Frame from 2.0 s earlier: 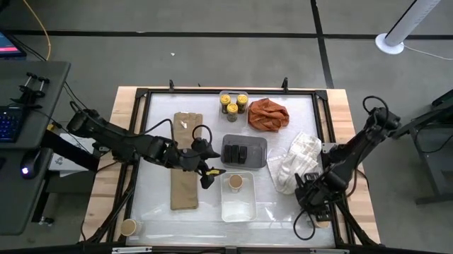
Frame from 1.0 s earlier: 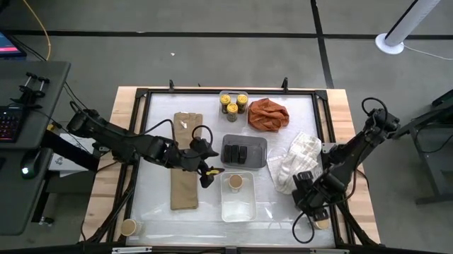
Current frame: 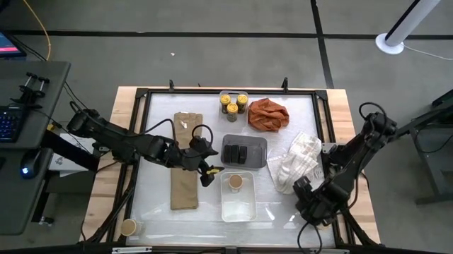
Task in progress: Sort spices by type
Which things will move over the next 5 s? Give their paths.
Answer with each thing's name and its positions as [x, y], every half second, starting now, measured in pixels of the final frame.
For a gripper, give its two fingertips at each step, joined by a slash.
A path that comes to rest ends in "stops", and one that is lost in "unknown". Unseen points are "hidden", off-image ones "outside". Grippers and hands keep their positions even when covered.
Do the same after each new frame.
black spice container: hidden hidden hidden [255, 159] [250, 154] [247, 153] [247, 153] [250, 154] [250, 154] [248, 154] hidden
robot's left gripper: [219, 153]/[224, 167] [219, 153]/[224, 167] [212, 153]/[217, 168] [209, 149]/[214, 163] [200, 154]/[205, 169] [200, 155]/[205, 169] [200, 154]/[206, 168] [200, 152]/[207, 165] [203, 151]/[211, 164] stops
robot's right gripper: [312, 211]/[302, 197] [307, 208]/[301, 199] [288, 208]/[286, 201] [258, 152]/[263, 149] [255, 151]/[260, 151] [252, 153]/[258, 153] [248, 153]/[257, 151] [259, 152]/[266, 148] [262, 153]/[262, 153] [262, 154]/[262, 154] [257, 155]/[257, 155]

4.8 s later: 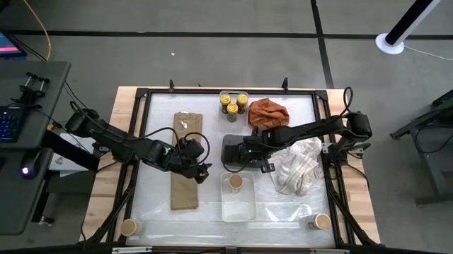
robot's left gripper: [204, 152]/[212, 164] [204, 151]/[212, 163] [204, 151]/[212, 163] [204, 170]/[205, 185] [154, 201]/[151, 218] [142, 206]/[141, 224] [143, 205]/[143, 225] [139, 216]/[135, 237] [132, 216]/[126, 237] [133, 217]/[128, 237] [137, 215]/[134, 229]

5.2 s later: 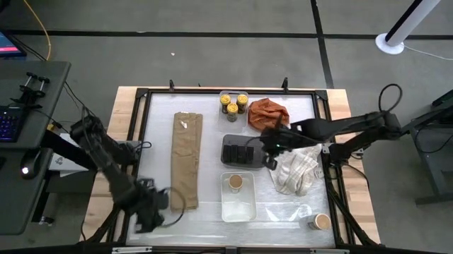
jar with tan lid: hidden [212, 188] [237, 196] [236, 198] hidden [227, 195] stops
robot's left gripper: [150, 204]/[149, 217] [209, 179]/[207, 192] [228, 185]/[224, 198] [225, 189]/[220, 201] [229, 187]/[222, 201] [225, 182]/[218, 198] [216, 165]/[217, 183] stops
robot's right gripper: [262, 149]/[262, 149] [277, 177]/[277, 177] [266, 190]/[266, 190] [261, 193]/[261, 193] [254, 197]/[254, 197] [256, 200]/[256, 200] [274, 200]/[274, 200] [316, 228]/[316, 228] [329, 221]/[329, 221] [329, 224]/[329, 224] [326, 224]/[326, 224]

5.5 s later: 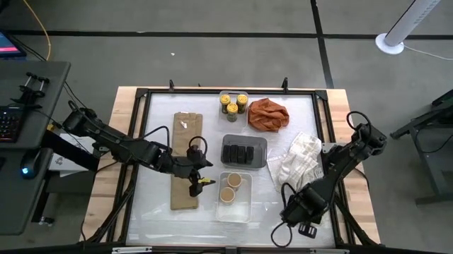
robot's left gripper: [213, 166]/[216, 181] [214, 163]/[216, 178] [215, 161]/[217, 175] [214, 161]/[216, 176] [213, 163]/[216, 177] [213, 162]/[216, 176] [213, 162]/[216, 176] [210, 163]/[213, 177] [201, 165]/[205, 179] [202, 169]/[207, 182] [202, 169]/[207, 181]
robot's right gripper: [316, 219]/[316, 219] [300, 210]/[300, 210] [275, 195]/[275, 195] [275, 187]/[275, 187] [273, 197]/[276, 184] [269, 201]/[271, 183] [267, 202]/[270, 186] [264, 198]/[265, 183] [249, 198]/[251, 183] [246, 199]/[247, 184] [244, 197]/[245, 180]

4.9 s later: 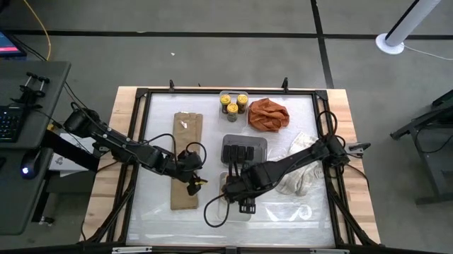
robot's left gripper: [202, 169]/[207, 181] [199, 149]/[201, 163] [200, 121]/[202, 130] [186, 133]/[186, 133] [183, 138]/[183, 138] stops
robot's right gripper: [244, 197]/[245, 181] [262, 186]/[263, 169] [293, 167]/[298, 160] [291, 168]/[291, 168] [281, 166]/[281, 166] [278, 162]/[278, 162] [276, 152]/[276, 152] [278, 149]/[278, 149] [277, 145]/[277, 145] [279, 140]/[279, 140] [280, 139]/[280, 139]

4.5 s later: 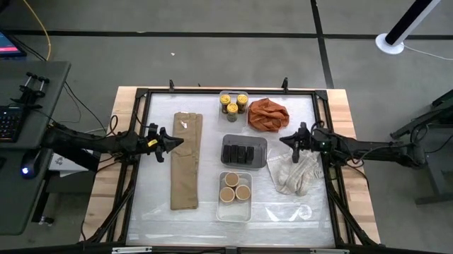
robot's left gripper: [184, 141]/[184, 141] [184, 141]/[184, 141] [182, 140]/[182, 140] [173, 133]/[173, 133] [173, 133]/[173, 133] [173, 133]/[173, 133] [178, 142]/[178, 142] [178, 148]/[178, 148] stops
robot's right gripper: [279, 140]/[279, 140] [280, 139]/[280, 139] [282, 135]/[282, 135] [286, 131]/[286, 131] [285, 139]/[285, 139] stops

